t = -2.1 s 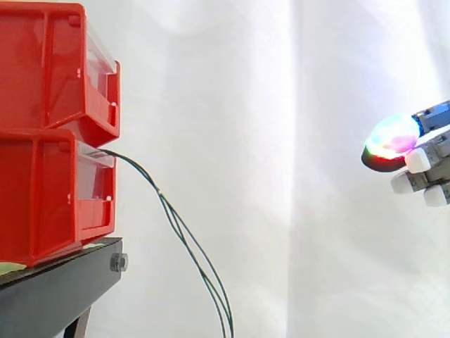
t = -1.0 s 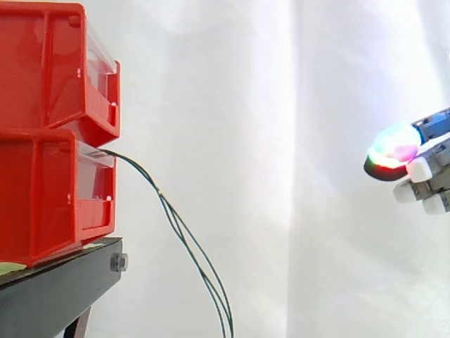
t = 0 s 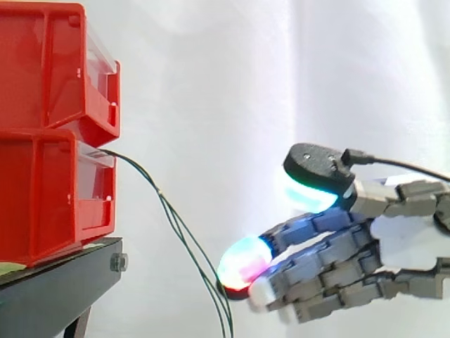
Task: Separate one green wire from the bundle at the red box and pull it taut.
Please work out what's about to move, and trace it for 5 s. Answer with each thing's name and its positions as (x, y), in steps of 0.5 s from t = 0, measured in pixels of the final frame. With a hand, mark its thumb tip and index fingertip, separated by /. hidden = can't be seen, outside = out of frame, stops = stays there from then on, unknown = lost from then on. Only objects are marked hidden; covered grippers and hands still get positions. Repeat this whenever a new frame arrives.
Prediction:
green wire: (186, 228) (186, 227) (194, 226) (205, 222) (226, 212) (239, 206) (251, 197) (265, 186) (277, 175) (286, 166) (295, 157)
green wire: (181, 231) (180, 230) (188, 229) (199, 226) (220, 217) (234, 212) (246, 201) (260, 186) (272, 174) (281, 164) (290, 154)
green wire: (176, 232) (176, 232) (186, 231) (198, 227) (218, 218) (231, 213) (241, 204) (253, 193) (263, 183) (271, 173) (279, 162)
five-fingered robot hand: (288, 196)/(224, 267) (232, 211)/(157, 296) (218, 181)/(142, 265) (211, 144)/(136, 223) (205, 144)/(152, 198) (203, 156)/(168, 188) (208, 151)/(177, 177) (215, 142)/(187, 163) (219, 131)/(193, 151) (217, 117)/(195, 140) (215, 102)/(197, 129)

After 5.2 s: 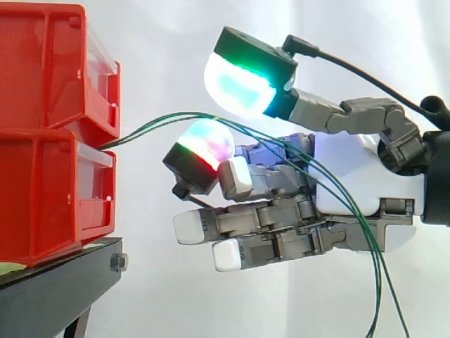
green wire: (299, 154) (287, 156) (291, 157) (296, 151) (303, 148) (312, 145) (333, 137) (334, 132) (334, 135) (326, 138) (319, 140)
green wire: (293, 150) (275, 162) (272, 171) (284, 156) (285, 151) (283, 155) (299, 158) (292, 149) (290, 147) stops
green wire: (283, 158) (270, 167) (268, 175) (275, 164) (276, 163) (278, 165) (287, 162) (287, 151) (298, 153) (294, 150) (289, 148)
five-fingered robot hand: (214, 96)/(198, 125) (210, 104)/(202, 124) (216, 120)/(205, 122) (218, 100)/(207, 117) (214, 95)/(209, 115) (218, 105)/(217, 117) (231, 121)/(225, 121) (231, 103)/(228, 113) (236, 115)/(228, 113) (233, 111)/(228, 113) (229, 106)/(228, 113)

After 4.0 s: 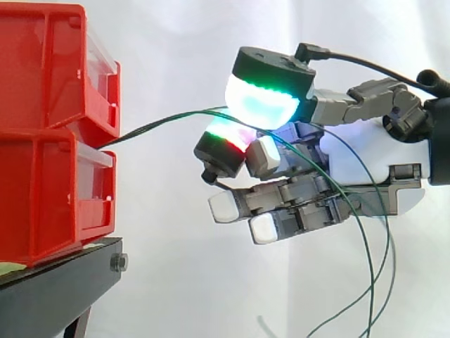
green wire: (334, 135) (326, 138) (319, 140) (316, 142) (332, 135) (345, 129) (347, 126) (345, 113) (343, 111) (335, 111) (330, 112)
green wire: (290, 147) (290, 147) (289, 146) (290, 144) (305, 136) (322, 130) (290, 141) (254, 161) (256, 165) (234, 171) (224, 174)
green wire: (298, 153) (294, 150) (289, 148) (286, 144) (302, 136) (312, 126) (248, 161) (168, 223) (142, 229) (111, 234) (109, 235)
five-fingered robot hand: (236, 115)/(228, 113) (233, 111)/(228, 113) (229, 106)/(228, 113) (227, 101)/(229, 111) (241, 99)/(244, 107) (267, 107)/(271, 114) (284, 109)/(289, 114) (296, 99)/(300, 106) (296, 99)/(300, 106) (298, 100)/(300, 108) (300, 104)/(302, 112)

